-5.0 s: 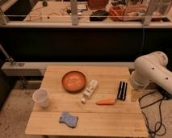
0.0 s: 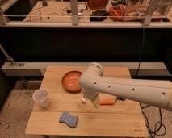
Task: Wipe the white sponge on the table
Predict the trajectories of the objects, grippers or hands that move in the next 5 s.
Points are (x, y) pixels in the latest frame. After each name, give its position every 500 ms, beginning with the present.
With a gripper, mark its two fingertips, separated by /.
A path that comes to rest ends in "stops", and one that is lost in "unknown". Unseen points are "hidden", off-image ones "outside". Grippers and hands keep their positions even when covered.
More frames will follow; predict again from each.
robot gripper: (97, 108)/(96, 99) (95, 109)/(93, 100) (94, 110)/(90, 102) (92, 111)/(88, 103) (91, 112)/(85, 104) (89, 113)/(83, 106) (88, 114)/(80, 107) (86, 115)/(77, 109) (85, 116)/(75, 110) (83, 117)/(72, 111) (82, 118)/(69, 113)

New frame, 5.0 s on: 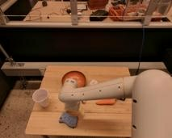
robot gripper: (82, 118)/(69, 113) (81, 117)/(71, 112) (81, 117)/(72, 111) (81, 116)/(73, 110) (80, 115)/(74, 109) (80, 115)/(75, 108) (80, 114)/(76, 107) (79, 113)/(78, 106) (79, 113)/(79, 105) (79, 112)/(80, 104) (78, 111)/(81, 103)

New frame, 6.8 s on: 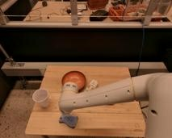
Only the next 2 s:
robot gripper: (65, 116)/(71, 108) (65, 121)/(71, 111) (66, 126)/(71, 114) (66, 125)/(71, 115) (64, 126)/(69, 116)

